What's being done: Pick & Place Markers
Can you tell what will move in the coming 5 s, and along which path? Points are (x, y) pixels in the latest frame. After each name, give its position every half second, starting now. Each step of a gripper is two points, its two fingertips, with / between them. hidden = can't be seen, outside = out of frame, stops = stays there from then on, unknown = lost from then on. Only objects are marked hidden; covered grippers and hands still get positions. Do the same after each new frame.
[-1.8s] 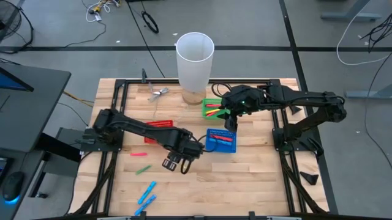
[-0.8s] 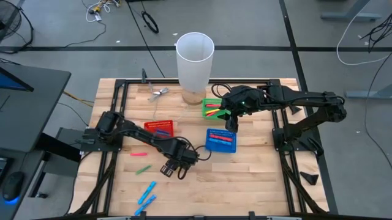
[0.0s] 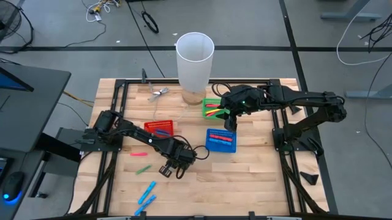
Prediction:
yellow pen: hidden hidden hidden (177, 132) (184, 123) (192, 118) (195, 115) (196, 114) (200, 114) (205, 113) (211, 111)
robot's left gripper: (175, 164)/(175, 165) (177, 162)/(177, 163) (180, 148)/(180, 149) (181, 132)/(181, 133) (188, 125)/(188, 125) (199, 120)/(198, 121) (200, 117)/(200, 118) (200, 117)/(200, 118) (198, 127)/(200, 134) (198, 128)/(203, 138) (201, 140)/(204, 149)
robot's right gripper: (216, 116)/(217, 108) (216, 116)/(218, 109) (218, 123)/(221, 119) (215, 126)/(219, 125) (210, 122)/(213, 124) (204, 124)/(206, 125) (200, 124)/(202, 126) (201, 125)/(201, 125) (207, 127)/(208, 127) (219, 123)/(219, 123) (226, 117)/(226, 116)

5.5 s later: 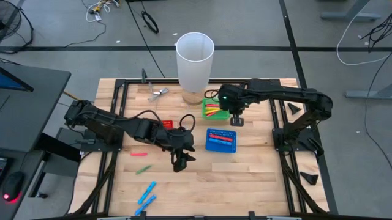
robot's left gripper: (194, 151)/(195, 159) (192, 151)/(193, 159) (191, 152)/(191, 160) (189, 155)/(189, 163) (189, 155)/(189, 164) (190, 152)/(190, 160) (193, 146)/(195, 154) (182, 144)/(183, 152) (155, 152)/(158, 159) (139, 158)/(143, 165) (138, 165)/(141, 172)
robot's right gripper: (230, 111)/(230, 110) (229, 105)/(229, 105) (226, 107)/(226, 107) (227, 108)/(226, 103) (227, 112)/(226, 104) (215, 118)/(215, 111) (206, 120)/(206, 111) (200, 131)/(200, 121) (195, 132)/(196, 123) (192, 133)/(193, 124) (193, 133)/(193, 124)

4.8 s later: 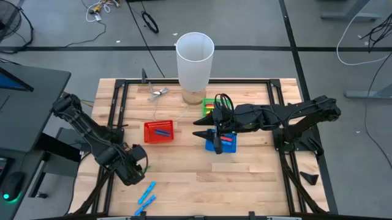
green marker: (143, 169) (143, 169) hidden hidden hidden hidden hidden hidden hidden hidden (162, 133)
robot's left gripper: (136, 161)/(140, 168) (138, 166)/(141, 173) (143, 165)/(146, 171) (142, 167)/(145, 173) (145, 172)/(146, 173) (150, 172)/(150, 173) (159, 159)/(159, 160) (159, 151)/(159, 152) (157, 137)/(158, 138) (158, 124)/(158, 125) (160, 119)/(161, 120)

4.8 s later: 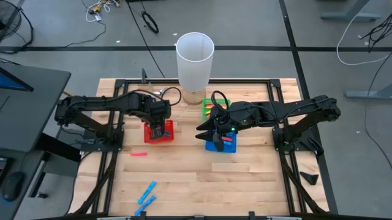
robot's left gripper: (160, 122)/(160, 123) (159, 123)/(160, 124) (161, 132)/(162, 133) (162, 134)/(162, 136) (161, 132)/(162, 139) (156, 133)/(158, 140) (146, 137)/(150, 142) (140, 141)/(147, 142) (138, 147)/(146, 146) (138, 149)/(145, 145) (128, 152)/(136, 148)

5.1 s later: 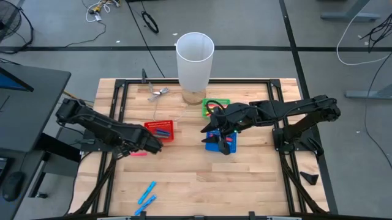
robot's left gripper: (127, 151)/(135, 147) (130, 153)/(138, 149) (134, 156)/(141, 152) (134, 160)/(139, 158) (136, 163)/(139, 161) (138, 161)/(141, 161) (138, 165)/(138, 165) (137, 166)/(138, 166) (138, 165)/(138, 165) (137, 164)/(137, 164) (141, 150)/(141, 150)

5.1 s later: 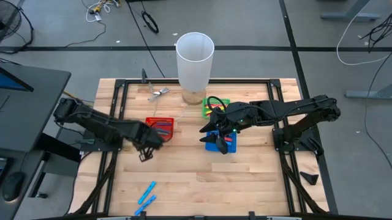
robot's left gripper: (142, 145)/(142, 145) (148, 130)/(148, 130) (151, 125)/(151, 125) (151, 123)/(151, 126) (151, 120)/(151, 129) (149, 123)/(152, 131) (145, 142)/(150, 149) (143, 167)/(150, 172) (138, 184)/(145, 188) (139, 189)/(147, 193) (141, 190)/(149, 195)

